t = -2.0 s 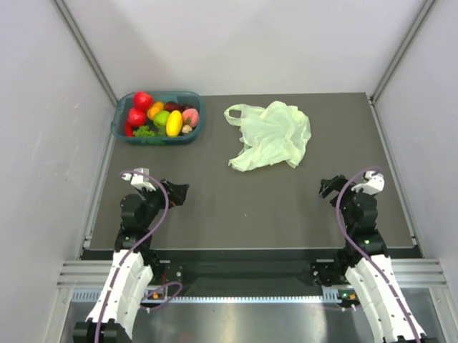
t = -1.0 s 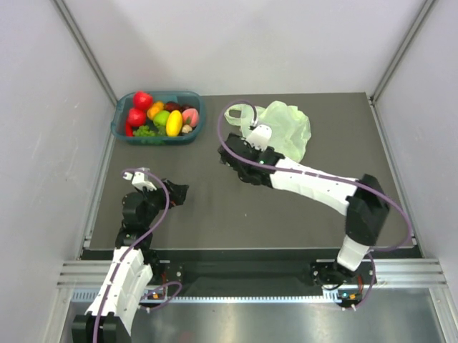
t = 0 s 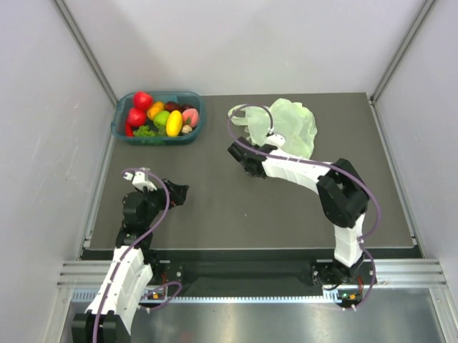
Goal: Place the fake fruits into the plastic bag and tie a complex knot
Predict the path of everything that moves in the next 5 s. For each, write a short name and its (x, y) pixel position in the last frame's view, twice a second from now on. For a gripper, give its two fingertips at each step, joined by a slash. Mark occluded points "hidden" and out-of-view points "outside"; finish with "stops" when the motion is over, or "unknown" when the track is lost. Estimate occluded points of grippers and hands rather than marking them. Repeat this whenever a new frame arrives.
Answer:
light green plastic bag: (281, 131) (276, 139) (266, 145) (274, 149) (276, 149) (274, 140) (274, 143) (274, 144) (265, 136) (263, 137) (265, 141)
robot's left gripper: (170, 189)/(187, 186) (185, 185)/(203, 183) (199, 152)/(218, 156) (226, 147)/(242, 159) (237, 133)/(237, 133) (229, 133)/(229, 133) (245, 135)/(245, 135) (245, 137)/(245, 137) (234, 134)/(234, 134) (229, 136)/(229, 136) (234, 132)/(234, 132)
robot's right gripper: (259, 166)/(259, 166) (263, 167)/(263, 167) (280, 167)/(280, 167) (286, 170)/(286, 170) (293, 171)/(293, 171) (313, 176)/(332, 176) (292, 165)/(296, 164) (272, 163)/(272, 163) (299, 167)/(299, 167) (295, 164)/(300, 164) (272, 155)/(292, 148)

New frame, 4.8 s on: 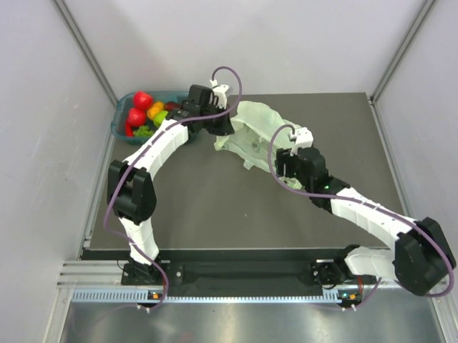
light green plastic bag: (264, 141) (266, 142) (268, 144) (273, 153) (277, 157) (278, 152) (278, 152) (278, 152) (274, 153) stops
yellow mango: hidden hidden hidden (174, 124) (174, 124) (174, 124) (175, 123) (178, 122) (212, 143) (240, 156) (250, 155)
robot's left gripper: (233, 132)/(233, 132) (233, 133)/(233, 133) (233, 131)/(233, 131) (237, 128)/(245, 132) (211, 109)/(231, 113) (165, 121)/(187, 116) (164, 126)/(182, 124) (169, 128)/(181, 126) (194, 142)/(206, 140) (241, 146)/(252, 145) (255, 151)/(266, 148)
robot's right gripper: (276, 161)/(292, 157) (261, 146)/(283, 133) (272, 147)/(272, 147) (265, 156)/(265, 156) (275, 150)/(275, 150) (274, 144)/(274, 144) (272, 144)/(272, 144) (272, 144)/(272, 144) (271, 139)/(271, 139) (261, 141)/(261, 141) (260, 142)/(260, 142)

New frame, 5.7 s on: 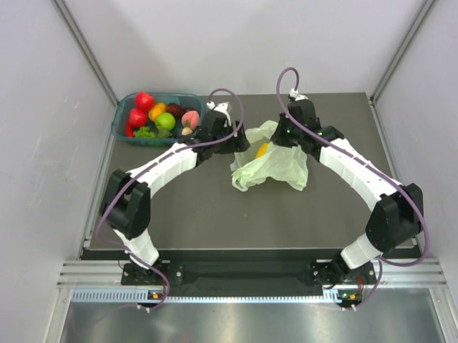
green apple: (165, 121) (165, 122) (166, 122) (167, 122) (169, 120) (196, 124) (235, 144) hidden hidden (262, 171) (262, 171)
robot's left gripper: (232, 148)/(249, 146) (188, 138)/(203, 135) (161, 124)/(182, 119) (158, 123)/(177, 118) (161, 124)/(176, 119) (192, 127)/(207, 124) (232, 146)/(247, 147) (262, 149)/(277, 150) (259, 148)/(277, 150) (254, 147)/(274, 150) (222, 139)/(243, 140)

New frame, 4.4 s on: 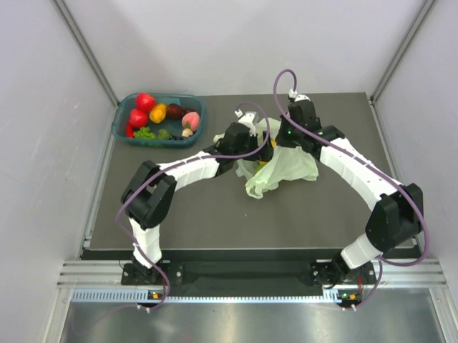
pink peach: (190, 121) (190, 121) (190, 121) (190, 121) (190, 121) (190, 119) (197, 113) (242, 149) (259, 147) (261, 143) (258, 150)
robot's left gripper: (255, 150)/(275, 152) (234, 142)/(256, 144) (175, 124)/(197, 120) (176, 119)/(196, 116) (180, 126)/(198, 124) (180, 123)/(195, 120) (188, 120)/(204, 118) (232, 153)/(246, 157) (252, 147)/(266, 150) (251, 144)/(270, 149) (233, 141)/(254, 146)

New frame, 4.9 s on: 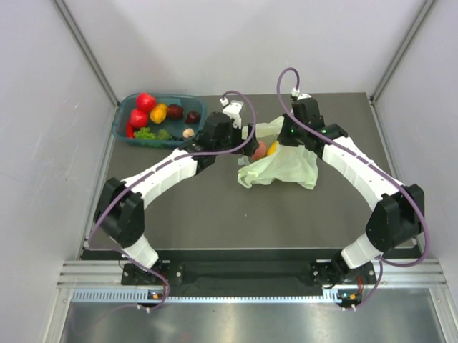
dark red apple: (175, 111) hidden hidden hidden hidden (202, 128) (228, 136) (266, 139) (269, 139) stops
robot's left gripper: (237, 140)/(258, 145) (180, 133)/(200, 131) (167, 123)/(188, 118) (165, 116)/(184, 110) (172, 118)/(185, 115) (171, 117)/(185, 113) (228, 147)/(241, 149) (258, 141)/(271, 142) (263, 136)/(280, 136) (254, 130)/(273, 132) (213, 133)/(235, 133)

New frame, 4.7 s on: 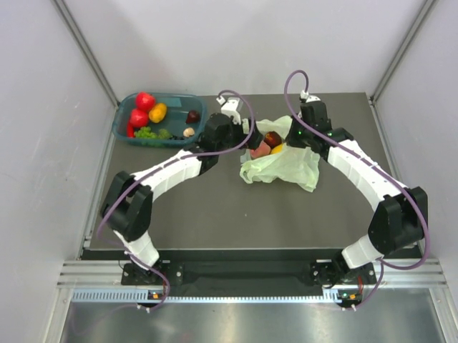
dark purple grape bunch: (170, 136) (170, 136) (170, 136) (170, 136) (170, 135) (174, 126) (184, 110) (228, 112) (253, 135) (267, 145) (271, 149)
robot's left gripper: (241, 133)/(262, 136) (170, 131)/(192, 125) (155, 126)/(174, 120) (158, 130)/(175, 125) (159, 136)/(169, 134) (163, 125)/(163, 125) (173, 92)/(173, 92) (228, 104)/(228, 104) (260, 126)/(260, 126) (278, 144)/(278, 144) (275, 154)/(286, 157)
robot's right gripper: (287, 139)/(287, 139) (286, 140)/(286, 140) (285, 140)/(285, 140) (285, 140)/(285, 140) (285, 140)/(285, 140) (285, 140)/(285, 140) (285, 140)/(285, 140) (284, 133)/(284, 133) (283, 128)/(283, 128) (291, 135)/(291, 135) (298, 139)/(298, 139)

